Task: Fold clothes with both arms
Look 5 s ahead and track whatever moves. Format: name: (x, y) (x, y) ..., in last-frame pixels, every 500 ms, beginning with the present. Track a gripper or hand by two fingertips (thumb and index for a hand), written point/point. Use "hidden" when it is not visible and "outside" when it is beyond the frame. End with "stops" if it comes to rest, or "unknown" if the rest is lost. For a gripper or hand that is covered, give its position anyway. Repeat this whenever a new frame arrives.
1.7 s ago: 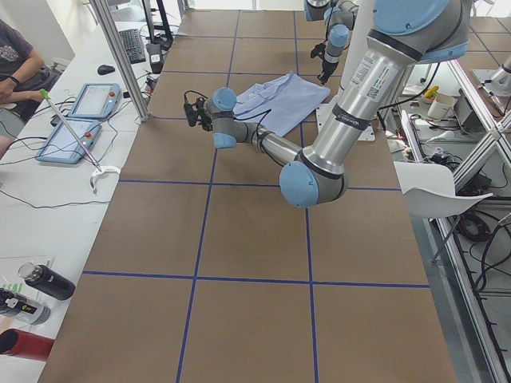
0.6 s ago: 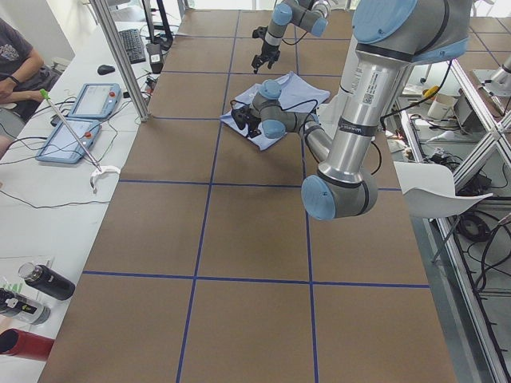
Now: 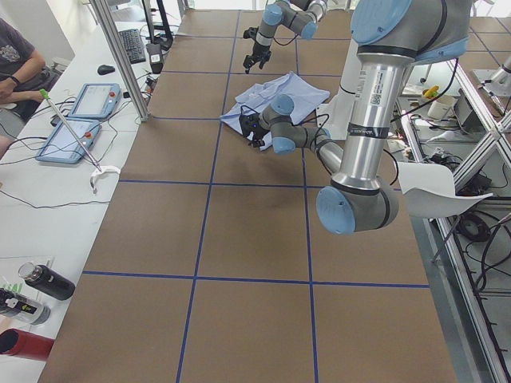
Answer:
light blue shirt: (277, 108) (277, 108) (277, 108) (277, 108) (277, 108) (277, 108) (277, 108) (277, 108) (277, 108) (274, 110) (263, 117)
robot's left gripper: (250, 144)/(247, 133) (260, 146)/(260, 135) (258, 148)/(259, 137) (257, 150)/(259, 139) (258, 149)/(259, 139) (258, 151)/(259, 141) (258, 151)/(259, 140) (258, 151)/(259, 141) (260, 149)/(261, 143) (259, 149)/(259, 149) (229, 147)/(229, 147)

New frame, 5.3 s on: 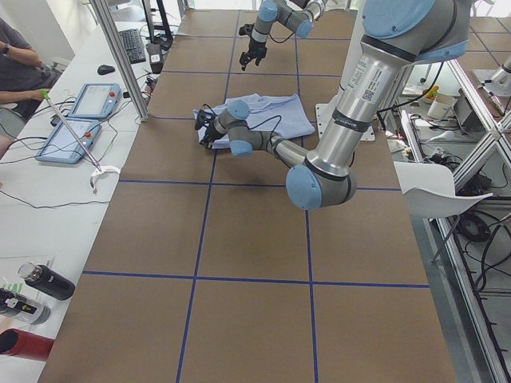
light blue shirt: (257, 120) (243, 126) (237, 128) stops
robot's left gripper: (202, 143)/(202, 143) (179, 141)/(179, 138) (192, 139)/(194, 128) (217, 141)/(219, 129) (220, 142)/(223, 131) (221, 142)/(224, 131) (221, 142)/(224, 131) (221, 141)/(224, 129) stops
robot's right gripper: (243, 70)/(256, 66) (243, 75)/(255, 71) (253, 91)/(263, 85) (270, 103)/(272, 93) (279, 108)/(276, 95) (282, 111)/(277, 98) (281, 112)/(277, 99) (281, 111)/(277, 98) (279, 103)/(275, 90) (280, 96)/(275, 83) (273, 100)/(269, 86)

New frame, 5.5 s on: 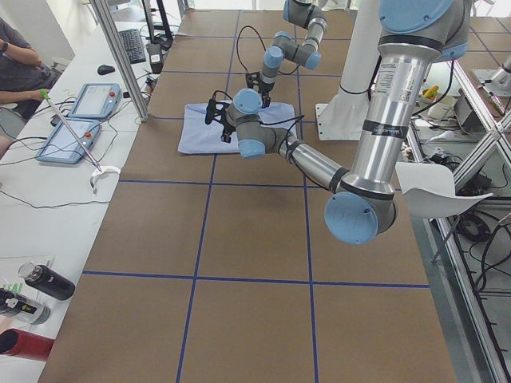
robot's right gripper: (264, 107)/(260, 94) (254, 102)/(250, 89) (251, 94)/(249, 81) (257, 95)/(261, 84) (267, 97)/(278, 91) (273, 99)/(287, 96) (276, 104)/(290, 101) (278, 106)/(292, 103) (279, 108)/(292, 106) (280, 109)/(290, 107) (285, 108)/(286, 108)

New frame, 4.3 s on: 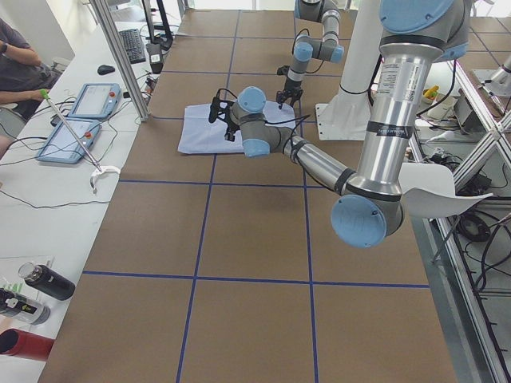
robot's left gripper: (227, 136)/(229, 124) (227, 136)/(229, 124) (227, 136)/(230, 124) (233, 133)/(233, 121) (259, 128)/(255, 116) (287, 143)/(282, 133) (299, 145)/(294, 136) (302, 144)/(297, 135) (303, 147)/(297, 138) (303, 147)/(297, 140) (299, 143)/(298, 142)
robot's right gripper: (280, 108)/(291, 106) (282, 109)/(289, 107) (284, 107)/(285, 107) (286, 103)/(287, 103) (289, 103)/(290, 103) stops

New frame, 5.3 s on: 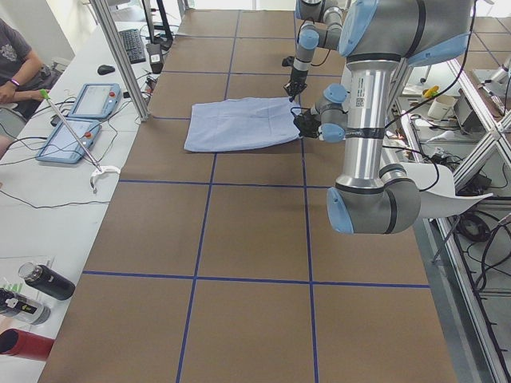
light blue shirt: (242, 124) (235, 124) (228, 124) (220, 124) (214, 124) (209, 123) (204, 122) stops
robot's left gripper: (300, 135)/(300, 135) (287, 116)/(287, 116) (242, 111)/(242, 111) (211, 122)/(211, 122) (192, 133)/(192, 133) (182, 144)/(180, 140) (174, 146)/(169, 137) (178, 148)/(175, 138) (190, 142)/(187, 131) (193, 134)/(191, 123) (194, 134)/(192, 123)
robot's right gripper: (291, 101)/(291, 101) (277, 87)/(278, 87) (242, 86)/(242, 86) (217, 95)/(217, 95) (205, 100)/(206, 100) (193, 98)/(194, 98) (177, 88)/(190, 85) (182, 93)/(196, 89) (183, 97)/(197, 93) (189, 102)/(202, 98) (194, 105)/(206, 101)

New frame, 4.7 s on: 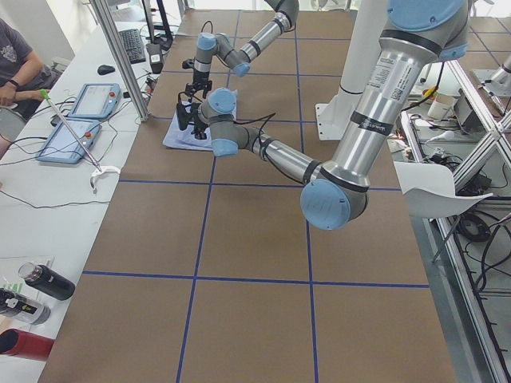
human hand on the left: (2, 92)/(2, 103) (2, 92)/(2, 103) (2, 92)/(2, 103) (2, 92)/(2, 103) (2, 92)/(2, 103) (2, 92)/(2, 103) (2, 92)/(2, 103) (2, 91)/(1, 102) (2, 91)/(1, 102) (4, 85)/(1, 94) (10, 51)/(5, 57)
robot's left gripper: (193, 133)/(191, 122) (194, 134)/(192, 123) (194, 134)/(192, 123) (194, 134)/(192, 122) (194, 133)/(192, 122) (194, 133)/(192, 122) (194, 134)/(192, 123) (194, 136)/(192, 125) (194, 138)/(192, 127) (197, 143)/(195, 133) (193, 171)/(196, 161)
robot's right gripper: (191, 103)/(204, 99) (196, 105)/(206, 102) (199, 105)/(209, 102) (200, 105)/(210, 103) (202, 107)/(211, 105) (204, 105)/(205, 105) (190, 94)/(190, 94) (181, 92)/(181, 92) (174, 91)/(181, 90) (173, 83)/(186, 79) (193, 68)/(203, 62)

